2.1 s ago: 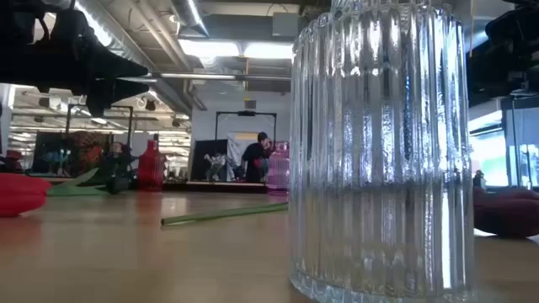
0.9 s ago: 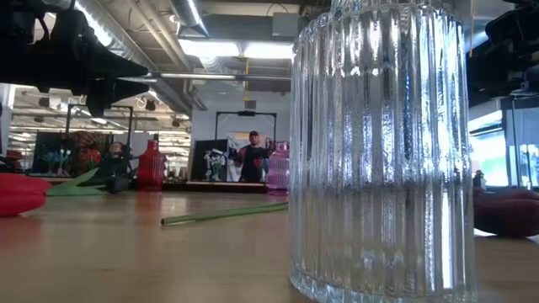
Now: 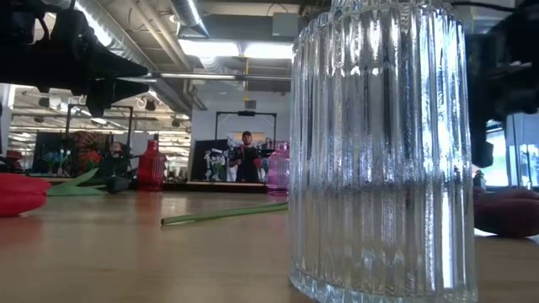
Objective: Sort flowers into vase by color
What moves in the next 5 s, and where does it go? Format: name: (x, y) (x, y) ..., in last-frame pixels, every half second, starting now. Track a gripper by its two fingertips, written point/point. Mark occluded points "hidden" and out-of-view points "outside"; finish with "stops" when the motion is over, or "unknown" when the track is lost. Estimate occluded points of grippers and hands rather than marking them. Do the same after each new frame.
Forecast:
red tulip with green stem: (324, 205) (324, 205) (324, 205) (313, 199) (319, 101) (324, 4) (313, 35) (304, 71) (294, 103) (290, 107) (288, 109)
robot's left gripper: (148, 87)/(147, 73) (148, 87)/(147, 73) (148, 87)/(147, 73) (148, 87)/(147, 73) (148, 87)/(147, 73) (148, 87)/(147, 73) (148, 87)/(147, 73) (148, 87)/(147, 73) (148, 87)/(147, 73) (148, 89)/(147, 69) (149, 71)/(145, 48)
robot's right gripper: (414, 113)/(414, 117) (331, 112)/(334, 116) (324, 165)/(346, 183) (312, 189)/(325, 199) (308, 136)/(310, 137) (309, 1)/(309, 1) (309, 9)/(309, 9) (302, 42)/(302, 42) (291, 78)/(295, 79) (309, 70)/(320, 77) (419, 70)/(428, 76)

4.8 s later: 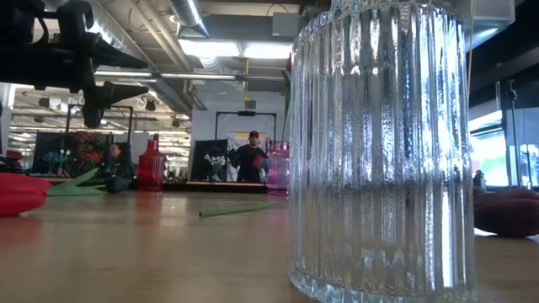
red tulip with green stem: (430, 194) (430, 194) (430, 194) (430, 158) (430, 122) hidden hidden (296, 34) (285, 59) stops
robot's left gripper: (148, 88)/(147, 67) (139, 10)/outside outside outside outside outside outside (166, 5)/outside (170, 13)/outside stops
robot's right gripper: (367, 65)/(378, 72) outside/(522, 109) outside outside (381, 47)/(379, 48) outside outside (297, 7)/(298, 8) (288, 17)/(288, 18) (287, 20)/(288, 21) (288, 23)/(288, 24)

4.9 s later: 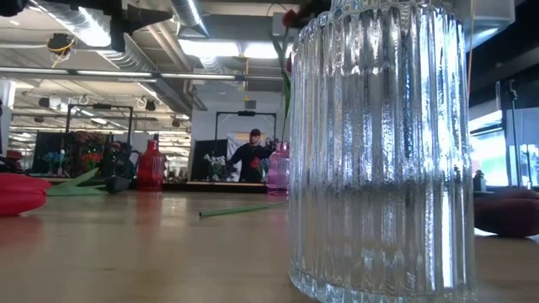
red tulip with green stem: (284, 57) (285, 54) (285, 55) (281, 52) (283, 63) (285, 73) (286, 84) (284, 95) (283, 106) stops
robot's left gripper: (172, 14)/outside (172, 14)/outside (172, 14)/outside (172, 14)/outside (172, 14)/outside (172, 14)/outside (174, 43)/(178, 24) (163, 57)/(168, 45) (122, 71)/(126, 54) (100, 58)/(97, 34) (44, 96)/(39, 74)
robot's right gripper: (288, 21)/(288, 22) (290, 16)/(290, 17) (289, 17)/(290, 18) (285, 12)/(285, 13) (286, 16)/(286, 17) (288, 25)/(288, 26) (288, 43)/(294, 52) (302, 28)/(312, 42) (298, 45)/(309, 54) (302, 54)/(316, 61) (312, 17)/(324, 30)

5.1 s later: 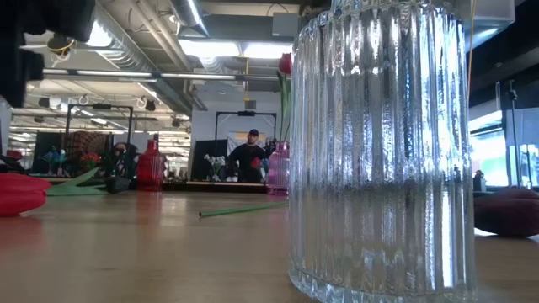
pinkish-red tulip with green stem: (4, 196) (4, 196) (4, 196) (17, 197) (63, 168) (156, 95) (250, 21) (269, 7) (269, 8) (287, 6) (300, 15)
robot's left gripper: (15, 107)/(6, 84) outside outside outside (19, 198)/(28, 200) (95, 189)/(96, 189) (253, 20)/(253, 20) outside outside outside outside
robot's right gripper: (312, 4)/(323, 18) outside outside outside outside outside outside outside outside outside outside

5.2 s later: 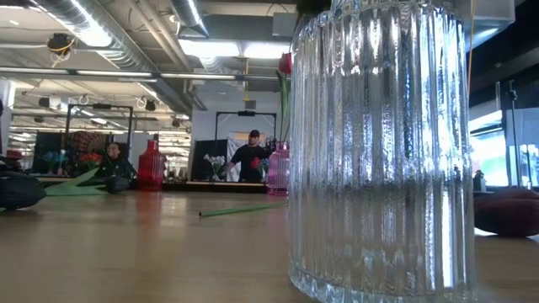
pinkish-red tulip with green stem: (299, 25) (292, 55) (287, 74) (285, 105) (278, 113) (271, 111) stops
black tulip with green stem: (8, 192) (8, 192) (8, 192) (8, 192) (8, 192) (8, 192) (8, 192) (8, 192) (29, 175) (88, 55) hidden
robot's left gripper: outside outside (187, 1)/outside (152, 32)/(153, 25) (38, 23)/(36, 11) outside outside outside (13, 183)/(14, 183) outside outside
robot's right gripper: (296, 8)/(297, 9) (283, 43)/(283, 43) (283, 58)/(283, 58) (289, 63)/(298, 68) outside outside outside outside outside outside outside

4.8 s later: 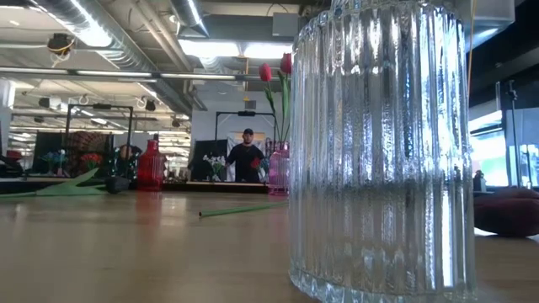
black tulip with green stem: hidden (191, 8) (203, 33) (181, 61) (200, 67) hidden hidden hidden hidden hidden hidden
robot's left gripper: outside outside outside outside outside outside outside outside outside outside (251, 131)/(255, 122)

